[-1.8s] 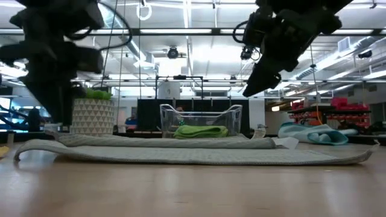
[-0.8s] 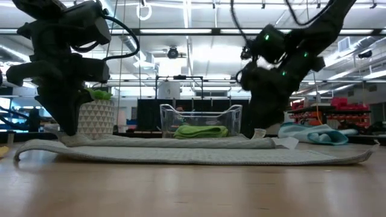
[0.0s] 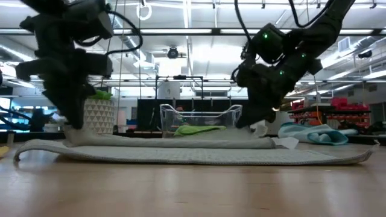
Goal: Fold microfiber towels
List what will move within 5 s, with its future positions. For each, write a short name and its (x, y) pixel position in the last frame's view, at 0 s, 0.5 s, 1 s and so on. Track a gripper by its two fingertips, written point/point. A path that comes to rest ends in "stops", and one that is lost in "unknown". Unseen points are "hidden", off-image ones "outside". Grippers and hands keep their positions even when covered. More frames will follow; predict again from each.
grey waffle-weave towel: (190, 148) (193, 131) (198, 128) (202, 127) (202, 130) (199, 132) (190, 133) (181, 136) stops
robot's left gripper: (80, 128)/(79, 128) (121, 84)/(121, 84) (133, 78)/(134, 78) (140, 90)/(140, 90) (143, 88)/(143, 88) (138, 86)/(138, 86) (136, 81)/(136, 82) stops
robot's right gripper: (238, 126)/(238, 126) (244, 79)/(244, 79) (253, 73)/(253, 73) (253, 82)/(253, 82) (258, 84)/(258, 84) (242, 89)/(242, 89) (253, 111)/(252, 111) (259, 116)/(264, 120) (263, 130)/(270, 134) (268, 131)/(273, 135) (258, 134)/(264, 138)

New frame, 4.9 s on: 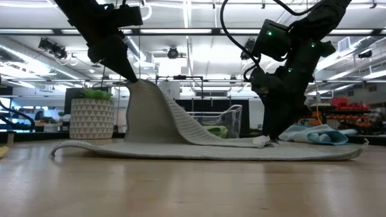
grey waffle-weave towel: (181, 136) (182, 136) (182, 136) (181, 136) (181, 136) (181, 136) (180, 136) (180, 136) (180, 136) (190, 134) (201, 131)
robot's right gripper: (264, 135)/(270, 138) (252, 131)/(253, 132) (272, 122)/(270, 123) (281, 103)/(267, 107) (260, 139)/(250, 135) (259, 150)/(255, 147) (248, 118)/(247, 117) (263, 141)/(256, 137) (255, 144)/(253, 143) (245, 104)/(245, 104) (262, 86)/(261, 86)

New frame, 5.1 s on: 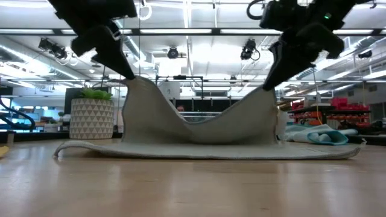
grey waffle-weave towel: (201, 131) (202, 124) (210, 133) (199, 144) (194, 148) (193, 148) (202, 148) (218, 149) (220, 149) (235, 152) (241, 154)
robot's left gripper: (133, 78)/(132, 78) (112, 67)/(112, 67) (84, 109)/(82, 110) (89, 92)/(69, 90) (135, 108)/(129, 106) (130, 130)/(129, 130) (128, 147)/(127, 147) (133, 128)/(133, 128) (126, 150)/(125, 150) (136, 151)/(136, 151) (133, 116)/(109, 117)
robot's right gripper: (266, 89)/(266, 89) (286, 79)/(285, 79) (303, 81)/(301, 80) (308, 73)/(297, 76) (320, 99)/(314, 105) (266, 137)/(266, 137) (259, 137)/(259, 137) (242, 122)/(243, 122) (242, 143)/(242, 143) (219, 107)/(219, 107) (257, 86)/(257, 87)

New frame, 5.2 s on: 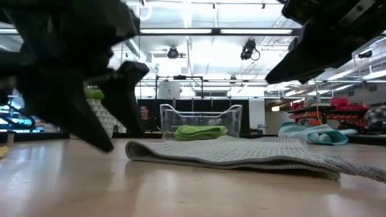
grey waffle-weave towel: (242, 154) (251, 150) (260, 143) (260, 128) (258, 124) (264, 123) (277, 119) (281, 122) (274, 138) (274, 145) (273, 146)
robot's left gripper: (143, 137)/(113, 151) (132, 158)/(131, 159) (184, 88)/(184, 88) (198, 59)/(197, 59) (201, 58)/(201, 57) (197, 62)/(197, 61) outside (189, 100)/(189, 100) (189, 125)/(189, 125) (182, 119)/(189, 121) (191, 116)/(188, 113)
robot's right gripper: (268, 80)/(268, 81) (290, 70)/(288, 72) (301, 60)/(287, 73) (315, 92)/(290, 98) (285, 175)/(286, 155) (350, 171)/(346, 164) outside (297, 92)/(297, 92) (278, 123)/(278, 123) (273, 128)/(274, 124) (265, 101)/(265, 102)

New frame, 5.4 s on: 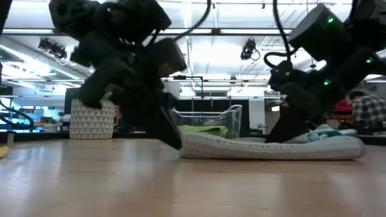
grey waffle-weave towel: (271, 147) (259, 145) (255, 146) (259, 150) (262, 159) (262, 159) (247, 154) (214, 149) (198, 148) (203, 145) (211, 141)
robot's left gripper: (182, 148)/(182, 148) (181, 108)/(181, 108) (190, 140)/(189, 140) (181, 161)/(180, 161) (184, 117)/(182, 116) (226, 134)/(226, 134) (217, 157)/(217, 158) (165, 143)/(165, 143) (134, 116)/(114, 116) (152, 159)/(130, 172) (178, 133)/(177, 133)
robot's right gripper: (267, 147)/(268, 147) (252, 144)/(252, 144) (235, 125)/(235, 125) (272, 133)/(273, 133) (251, 143)/(252, 143) (284, 106)/(284, 106) (293, 119)/(293, 120) (302, 117)/(302, 117) (287, 88)/(285, 91) (291, 81)/(286, 85) (291, 62)/(283, 69)

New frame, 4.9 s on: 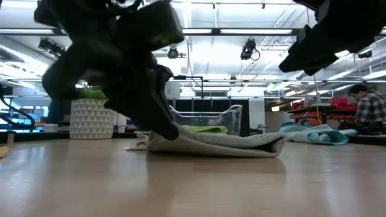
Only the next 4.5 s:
grey waffle-weave towel: (211, 142) (214, 134) (211, 131) (210, 116) (201, 118) (194, 132) (194, 135) (194, 137) (194, 135) (197, 138)
robot's left gripper: (175, 137)/(173, 138) (191, 112)/(190, 112) (192, 109)/(192, 109) (178, 78)/(178, 78) (157, 91)/(158, 90) (153, 121)/(155, 121) (145, 112)/(153, 113) (140, 128)/(145, 128) (150, 141)/(150, 141) (164, 146)/(164, 146)
robot's right gripper: (289, 62)/(282, 69) (324, 114)/(286, 107) (299, 153)/(284, 141) (296, 104)/(293, 103) (259, 96)/(258, 97) (239, 118)/(238, 118) (230, 126)/(230, 126) (226, 124)/(226, 125) (221, 122)/(222, 122) (218, 120)/(220, 121)

